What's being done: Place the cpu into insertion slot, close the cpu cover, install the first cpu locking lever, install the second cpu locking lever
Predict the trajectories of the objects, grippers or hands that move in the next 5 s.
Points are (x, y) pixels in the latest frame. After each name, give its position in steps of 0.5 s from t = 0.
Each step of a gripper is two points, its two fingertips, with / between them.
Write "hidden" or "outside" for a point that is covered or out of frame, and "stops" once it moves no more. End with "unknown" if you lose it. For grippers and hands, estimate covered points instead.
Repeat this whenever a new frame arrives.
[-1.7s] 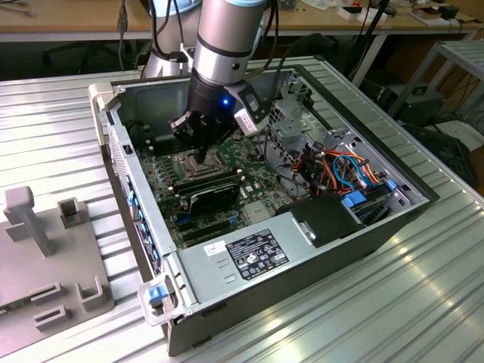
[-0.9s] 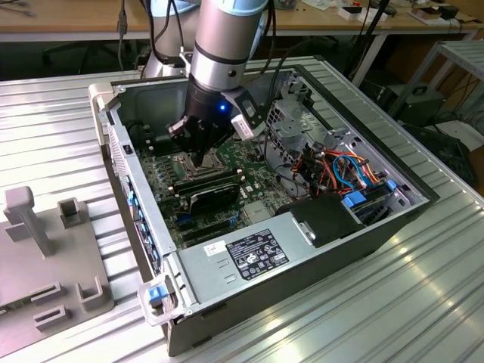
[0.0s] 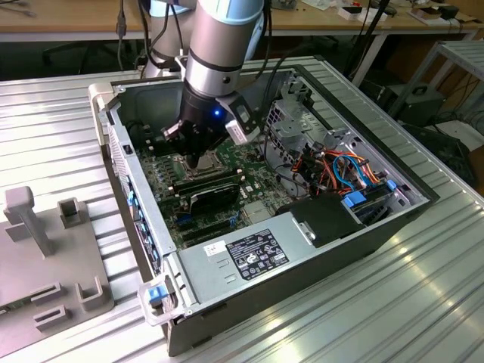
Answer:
gripper: (193, 164)/(192, 164) (192, 164)/(192, 164) (192, 166)/(192, 166) (192, 160)/(192, 160) (194, 153)/(194, 153) (197, 155)/(197, 155) (198, 157)/(198, 157) (203, 158)/(203, 158) (204, 162)/(203, 162) (200, 166)/(199, 166) (198, 167)/(198, 167)

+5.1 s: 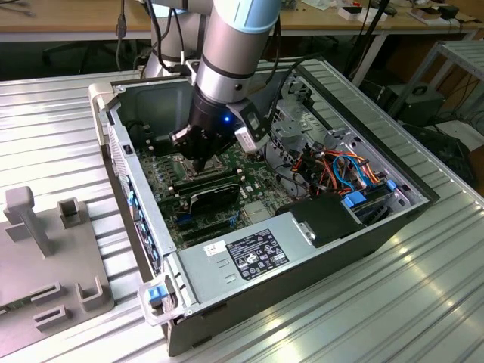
gripper: (198, 168)/(198, 168) (197, 170)/(196, 170) (196, 171)/(196, 171) (192, 173)/(192, 173) (189, 175)/(189, 175) stops

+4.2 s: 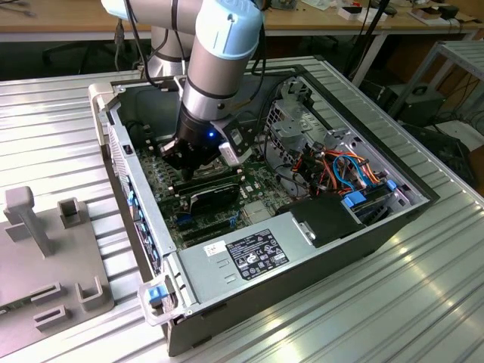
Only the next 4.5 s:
gripper: (187, 176)/(187, 176) (187, 176)/(187, 176) (187, 176)/(187, 177) (187, 177)/(187, 177) (187, 177)/(187, 177) (187, 176)/(187, 176) (187, 175)/(187, 175) (188, 172)/(187, 172) (189, 166)/(188, 166) (189, 161)/(189, 161)

